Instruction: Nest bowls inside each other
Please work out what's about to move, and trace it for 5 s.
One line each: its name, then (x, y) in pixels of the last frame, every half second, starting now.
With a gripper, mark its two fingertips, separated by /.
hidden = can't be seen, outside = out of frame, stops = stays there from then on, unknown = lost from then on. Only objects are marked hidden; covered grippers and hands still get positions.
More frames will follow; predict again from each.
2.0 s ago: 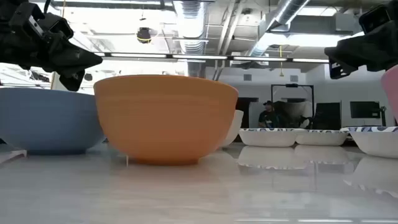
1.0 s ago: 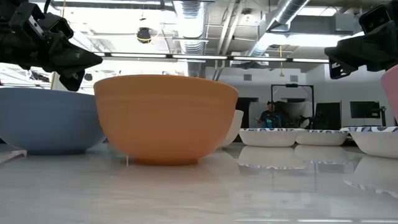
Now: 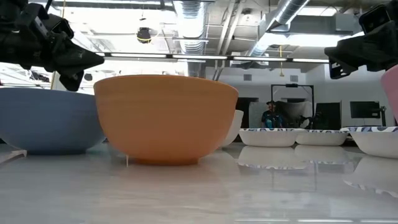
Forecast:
robot's left gripper: (101, 60)/(101, 60) (104, 62)/(104, 61) (106, 64)/(106, 64) (107, 58)/(107, 57) (103, 27)/(102, 21) (97, 6)/outside outside outside outside outside (115, 5)/outside
robot's right gripper: (337, 48)/(325, 55) (329, 53)/(319, 59) (322, 56)/(314, 62) (309, 54)/(307, 66) (307, 61)/(307, 73) outside/(322, 3) (317, 12)/(324, 26) (309, 48)/(317, 52) (326, 65)/(331, 72) (354, 75)/(347, 83) (370, 112)/(359, 118)

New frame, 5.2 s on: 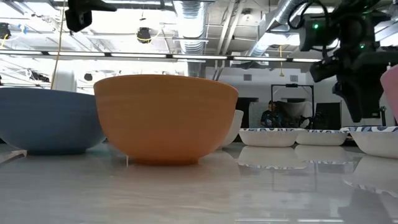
blue-patterned paper bowl: (391, 142) (389, 142) (372, 134) (337, 108) (308, 85) (315, 103) (320, 117) (323, 122) (326, 125) stops
robot's left gripper: (117, 9)/outside (116, 15)/(117, 4) (115, 18)/(115, 7) (116, 21)/(118, 11) (117, 23)/(119, 13) (119, 27)/(121, 20) (118, 27)/(121, 20) (119, 28)/(121, 20) (117, 29)/(121, 22) stops
robot's right gripper: (367, 116)/(357, 121) (384, 142)/(373, 141) (368, 132)/(367, 132) (345, 95)/(345, 95) (331, 80)/(332, 81) (347, 94)/(348, 94) (347, 118)/(348, 118) (338, 116)/(350, 119) (335, 110)/(355, 115) (349, 103)/(372, 106) (357, 105)/(374, 106)

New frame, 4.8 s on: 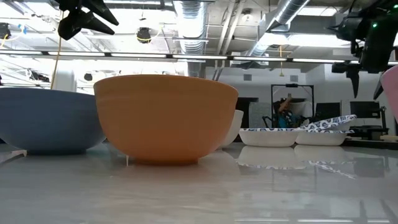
blue-patterned paper bowl: (327, 126) (327, 126) (326, 126) (322, 127) (318, 128) (314, 130) (310, 132) (307, 135) stops
blue-patterned paper bowl: (322, 138) (322, 138) (321, 138) (318, 138) (316, 138) (314, 138) (311, 138) (307, 138) stops
blue-patterned paper bowl: (271, 138) (271, 138) (270, 138) (269, 138) (266, 138) (264, 138) stops
robot's left gripper: (116, 31)/(119, 24) (115, 33)/(118, 26) (115, 33)/(118, 26) (115, 34)/(118, 27) (115, 34)/(118, 27) (115, 34)/(118, 27) (115, 34)/(118, 27) (115, 34)/(118, 27) (115, 34)/(118, 27) (126, 46)/(130, 40) (130, 50)/(134, 44)
robot's right gripper: (356, 99)/(377, 100) (354, 111)/(368, 111) (356, 115)/(369, 115) (349, 116)/(362, 115) (344, 122)/(357, 121) (341, 127)/(350, 126) (332, 122)/(333, 122) (326, 122)/(338, 123) (298, 106)/(311, 110) (286, 114)/(295, 117) (285, 114)/(293, 117)

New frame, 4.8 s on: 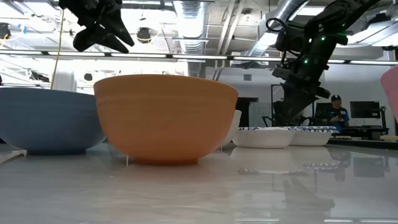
blue-patterned paper bowl: (262, 138) (262, 138) (262, 138) (262, 138) (262, 138) (261, 138) (262, 138) (264, 134) (247, 118) (254, 113) (277, 114)
robot's right gripper: (282, 113)/(291, 116) (284, 113)/(292, 116) (293, 127)/(301, 128) (305, 124)/(314, 125) (289, 96)/(302, 101) (289, 120)/(310, 124) (289, 135)/(307, 136) (291, 133)/(293, 133) (271, 114)/(272, 114) (266, 84)/(267, 84) (318, 77)/(319, 77)

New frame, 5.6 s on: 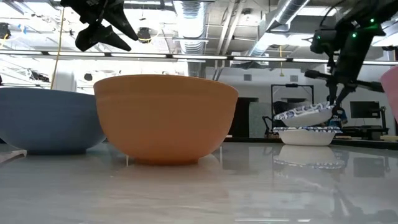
blue-patterned paper bowl: (305, 115) (304, 120) (303, 128) (304, 133) stops
robot's left gripper: (132, 48)/(138, 39) (132, 48)/(138, 39) (132, 48)/(138, 39) (134, 40)/(137, 29) (105, 82)/(112, 79) (101, 99)/(106, 100) (95, 114)/(98, 117) (100, 121)/(100, 121) (121, 107)/(121, 107) (112, 95)/(114, 96) (103, 108)/(110, 113)
robot's right gripper: (330, 111)/(331, 111) (323, 114)/(327, 115) (320, 113)/(337, 118) (304, 88)/(320, 98) (300, 78)/(315, 90) (299, 76)/(314, 89) (299, 76)/(314, 88) (298, 75)/(313, 88) (289, 67)/(302, 81) stops

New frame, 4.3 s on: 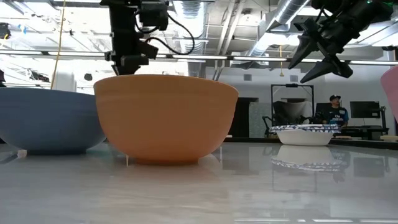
teal bowl: hidden hidden hidden hidden hidden (184, 57) (203, 62) (210, 57) (218, 52) (225, 56) (227, 58)
robot's left gripper: (128, 92)/(128, 92) (102, 102)/(109, 106) (94, 120)/(98, 123) (108, 117)/(108, 117) (150, 78)/(150, 78) (180, 62)/(180, 62) (189, 77)/(189, 77) (199, 68)/(199, 68) (204, 65)/(204, 65) (212, 51)/(211, 55) (205, 22)/(210, 29)
robot's right gripper: (289, 67)/(302, 81) (289, 67)/(302, 81) (289, 67)/(302, 81) (283, 60)/(294, 75) (268, 47)/(277, 61) (248, 26)/(258, 35) (229, 35)/(240, 39) (225, 42)/(236, 44) (230, 46)/(237, 47) (237, 58)/(237, 58) (256, 77)/(256, 77)

